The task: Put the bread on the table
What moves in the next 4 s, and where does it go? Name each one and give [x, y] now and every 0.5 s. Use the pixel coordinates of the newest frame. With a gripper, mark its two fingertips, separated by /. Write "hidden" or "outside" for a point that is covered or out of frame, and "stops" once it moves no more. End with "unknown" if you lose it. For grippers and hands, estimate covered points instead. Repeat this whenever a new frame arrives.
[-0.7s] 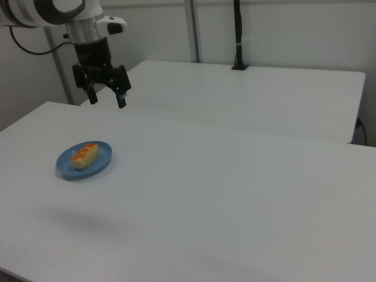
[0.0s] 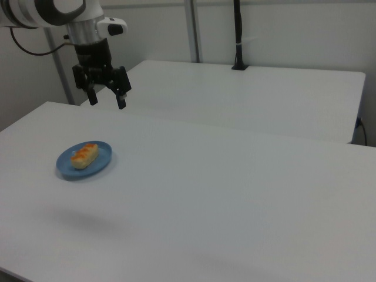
toasted bread roll: [85, 156] [85, 156] [85, 156] [90, 151] [97, 145] [104, 139] [147, 156] [155, 164] [156, 169]
gripper: [122, 108]/[96, 105] [109, 112]/[85, 108] [97, 141]/[78, 135] [94, 158]/[76, 154] [91, 158]/[83, 157] [108, 142]/[99, 141] [155, 157]/[145, 156] [169, 168]/[149, 166] [152, 135]/[130, 133]

